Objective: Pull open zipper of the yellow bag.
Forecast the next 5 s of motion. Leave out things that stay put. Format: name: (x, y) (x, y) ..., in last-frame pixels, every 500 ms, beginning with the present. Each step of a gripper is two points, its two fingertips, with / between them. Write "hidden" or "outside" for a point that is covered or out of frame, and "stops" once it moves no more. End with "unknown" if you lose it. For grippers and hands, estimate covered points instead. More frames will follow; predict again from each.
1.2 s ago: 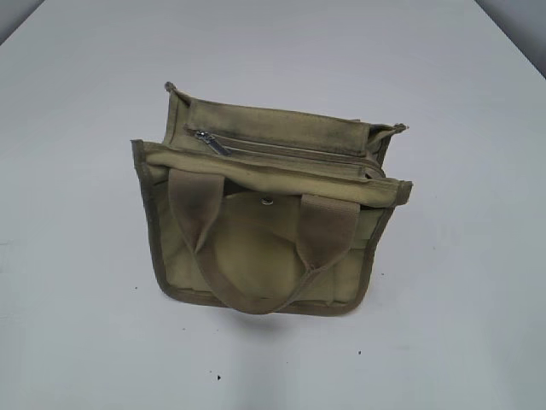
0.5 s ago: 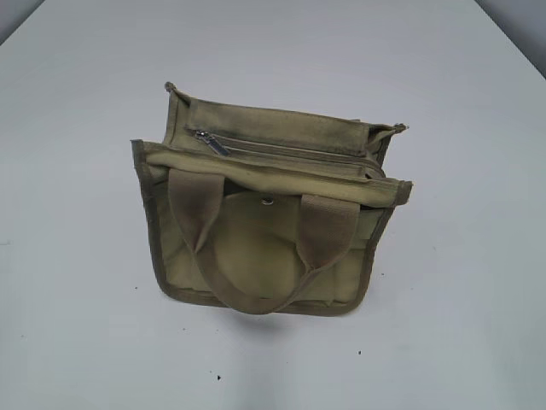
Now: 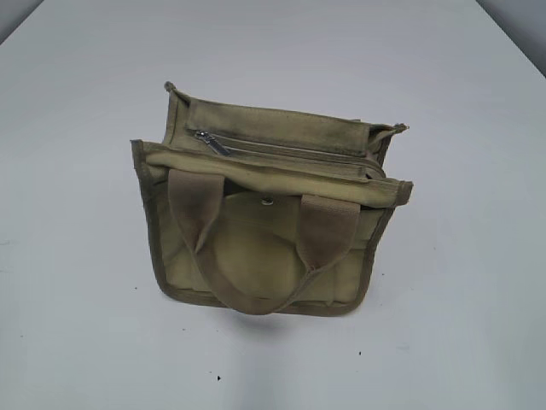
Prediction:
robot's left gripper: outside outside (56, 103)/(80, 78) (179, 121)/(203, 101) (213, 110)/(219, 105) (221, 105)/(223, 103) (223, 104)/(224, 102) (228, 98)/(229, 97) (227, 99)/(229, 98) (155, 67)/(187, 53) outside
robot's right gripper: outside outside (462, 135)/(504, 88) (277, 118)/(305, 77) (215, 123)/(237, 88) (211, 147)/(229, 118) (228, 157)/(228, 156) (351, 140)/(351, 140) (439, 134)/(439, 134) (454, 167)/(508, 141) outside

